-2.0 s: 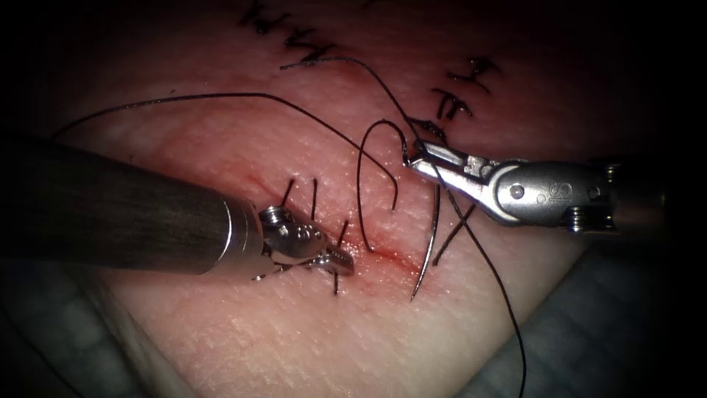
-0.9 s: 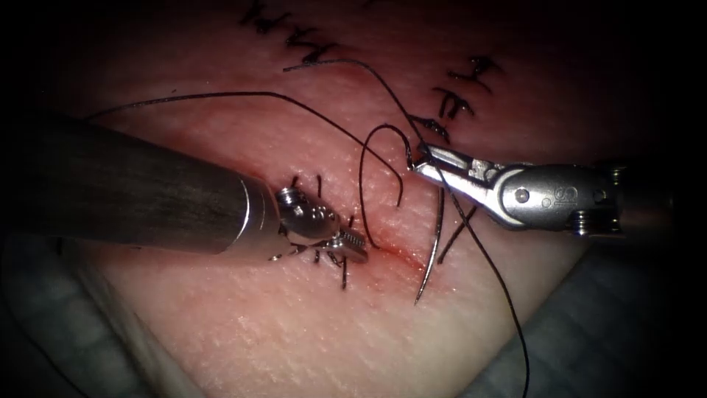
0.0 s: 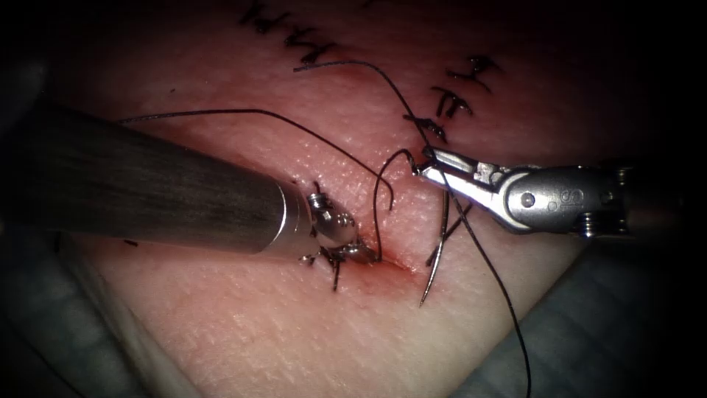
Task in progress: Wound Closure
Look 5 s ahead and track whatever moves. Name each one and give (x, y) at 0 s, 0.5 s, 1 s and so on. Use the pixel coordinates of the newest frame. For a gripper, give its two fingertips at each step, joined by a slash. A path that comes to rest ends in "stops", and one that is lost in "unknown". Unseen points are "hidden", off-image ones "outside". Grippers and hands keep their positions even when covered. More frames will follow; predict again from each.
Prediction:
curved suture needle: (444, 229) (434, 220) (408, 212) (389, 205) (376, 203) (367, 206) (336, 223) (351, 226) (367, 223) (385, 219) (398, 215)
black suture thread: (347, 153) (342, 167) (324, 161) (315, 157) (309, 154) (307, 153) (315, 148) (329, 132) (334, 130) stops
left gripper: (370, 250)/(372, 260) (362, 250)/(363, 260) (357, 253)/(355, 264) (353, 253)/(351, 266) (349, 252)/(346, 265) (349, 252)/(346, 264) (345, 247)/(344, 261) (334, 235)/(330, 288) (342, 250)/(339, 297) (355, 273)/(355, 301) (365, 293)/(366, 307)
right gripper: (421, 170)/(428, 151) (410, 166)/(416, 147) (379, 169)/(385, 150) (356, 169)/(362, 153) (341, 174)/(347, 157) (331, 177)/(337, 159) (304, 210)/(308, 196) (321, 217)/(327, 202) (342, 208)/(349, 193) (364, 195)/(372, 180) (382, 182)/(391, 168)

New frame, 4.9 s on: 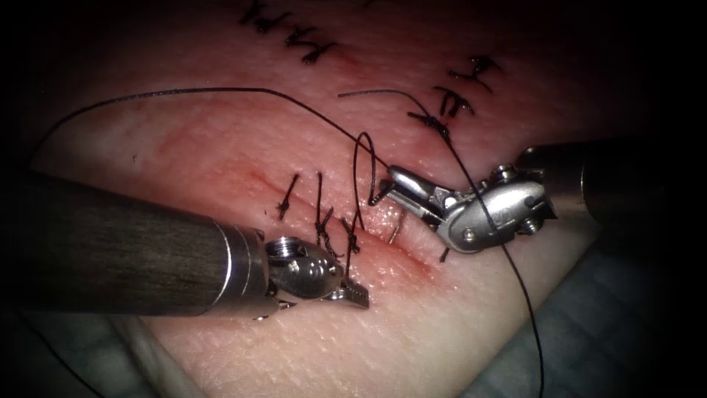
curved suture needle: (399, 216) (396, 211) (393, 208) (390, 206) (386, 202) (384, 208) (379, 213) (373, 222) (369, 232) stops
black suture thread: (340, 130) (337, 124) (336, 119) (337, 115) (337, 112) (333, 114) (325, 139) (317, 168) (312, 212) stops
left gripper: (366, 291)/(367, 305) (362, 303)/(363, 317) (360, 313)/(360, 327) (359, 318)/(358, 332) (360, 316)/(358, 329) (356, 320)/(352, 333) (354, 322)/(352, 335) (353, 323)/(350, 336) (354, 312)/(351, 327) stops
right gripper: (381, 185)/(391, 170) (384, 172)/(390, 158) (385, 161)/(390, 147) (384, 151)/(390, 137) (382, 132)/(390, 118) (379, 145)/(388, 128) (372, 156)/(377, 151) (357, 185)/(361, 189) (325, 248)/(328, 253) (326, 246)/(330, 252) (335, 213)/(339, 219)

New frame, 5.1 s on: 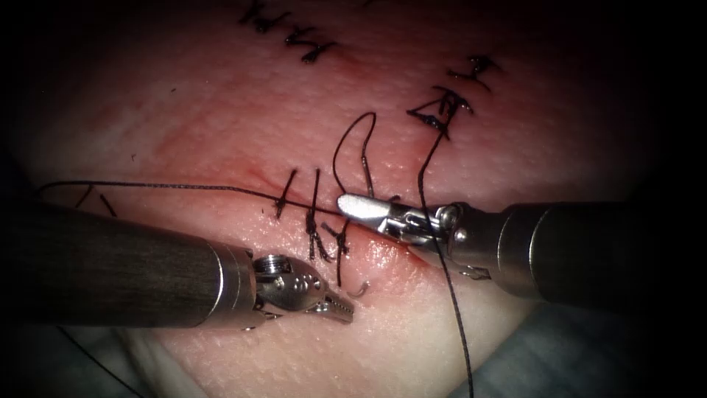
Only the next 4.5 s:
curved suture needle: (373, 230) (372, 231) (372, 231) (372, 231) (371, 231) (372, 232) (372, 232) (368, 240) (359, 263) (354, 276)
black suture thread: (314, 209) (314, 209) (314, 209) (314, 209) (314, 209) (314, 210) (312, 213) (308, 214) (304, 214) (299, 213)
right gripper: (338, 202)/(342, 208) (348, 207)/(352, 190) (358, 213)/(367, 186) (357, 210)/(370, 180) (348, 201)/(364, 170) (339, 193)/(350, 170) (339, 185)/(343, 177) (342, 191)/(345, 188) (337, 214)/(340, 212) (333, 227)/(336, 224)

